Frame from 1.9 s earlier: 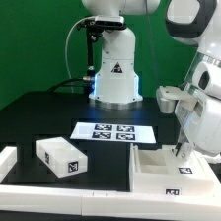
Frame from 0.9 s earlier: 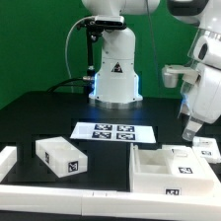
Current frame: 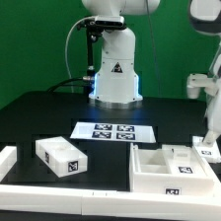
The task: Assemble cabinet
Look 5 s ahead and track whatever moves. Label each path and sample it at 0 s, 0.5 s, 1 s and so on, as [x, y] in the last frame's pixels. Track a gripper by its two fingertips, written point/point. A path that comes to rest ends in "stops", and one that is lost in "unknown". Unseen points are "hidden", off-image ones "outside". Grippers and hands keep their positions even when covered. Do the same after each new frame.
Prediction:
white cabinet door with handle: [206, 150] [206, 150] [206, 150] [206, 150] [206, 149] [205, 150] [202, 148] [191, 140] [180, 133] [175, 130] [168, 127]
gripper: [206, 145]/[205, 129] [207, 148]/[209, 130] [211, 144]/[208, 130] [207, 146]/[205, 132] [212, 156]/[210, 142] [211, 150]/[210, 147] [209, 147]/[209, 145] [194, 135]/[192, 134] [185, 131]/[184, 129] [182, 130]/[181, 128] [178, 129]/[178, 127]

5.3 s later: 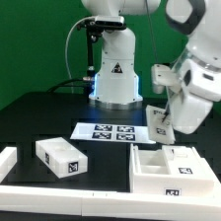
white cabinet door with handle: [160, 125] [153, 123] [144, 116] [143, 116] [142, 115] [146, 115] [150, 116] [153, 118] [154, 125] [158, 125] [157, 125]
gripper: [161, 121]/[161, 120] [159, 122]/[158, 121] [153, 118]/[154, 116] [144, 116]/[145, 115] [145, 115]/[147, 114] [147, 117]/[150, 117] [148, 116]/[151, 117] [148, 115]/[151, 117] [149, 120]/[150, 122] [153, 120]/[153, 122] [153, 120]/[153, 122]

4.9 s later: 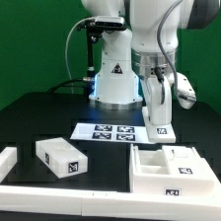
white cabinet door with handle: [158, 125] [153, 125] [148, 126] [146, 135] [149, 135] [149, 137] [149, 138] [149, 142] [151, 150] [156, 156] [156, 159]
gripper: [153, 119]/[153, 121] [140, 119]/[141, 120] [138, 122]/[138, 123] [140, 129]/[140, 130] [142, 130]/[142, 131] [138, 130]/[139, 131] [141, 134]/[142, 135] [143, 136]/[143, 137] [143, 146]/[143, 147] [148, 153]/[148, 154] [147, 155]/[147, 156]

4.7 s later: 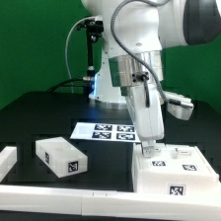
gripper: [147, 154]/[147, 155] [146, 153]/[148, 157] [151, 130]/[158, 139] [150, 131]/[158, 142] [158, 130]/[181, 138] [147, 134]/[184, 136] [146, 139]/[188, 138] [142, 156]/[182, 157] [143, 159]/[183, 162] [157, 160]/[168, 161] [158, 147]/[169, 148]

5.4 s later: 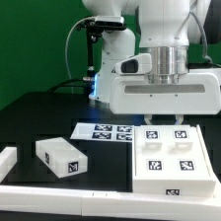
white cabinet door with handle: [153, 151] [149, 148] [147, 144] [151, 143] [147, 143] [144, 146] [147, 153] [152, 158] [159, 163] [160, 167] [158, 167]
white cabinet door with handle: [184, 151] [180, 148] [178, 143] [181, 141] [177, 144] [174, 148] [178, 155] [184, 162] [192, 166] [193, 169] [192, 170]
white cabinet body: [171, 162] [167, 158] [164, 153] [168, 151] [162, 149] [159, 148] [163, 152] [170, 155] [176, 159] [176, 162] [174, 162]
gripper: [157, 136]/[169, 137] [157, 124]/[169, 124] [152, 119]/[164, 119] [151, 114]/[163, 114] [150, 103]/[162, 104] [156, 104]/[169, 105] [160, 108]/[174, 110] [165, 112]/[179, 113] [169, 113]/[183, 114] [168, 117]/[181, 117] [157, 109]/[185, 110]

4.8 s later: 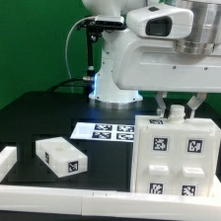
gripper: [167, 117]/[181, 117] [134, 90]/[178, 89] [111, 92]/[158, 91] [54, 108]/[103, 106] [38, 125]/[87, 128] [37, 129]/[81, 138] [45, 130]/[90, 137] [45, 132]/[90, 137] [46, 135]/[91, 139] [46, 152]/[89, 156] [44, 156]/[86, 161]

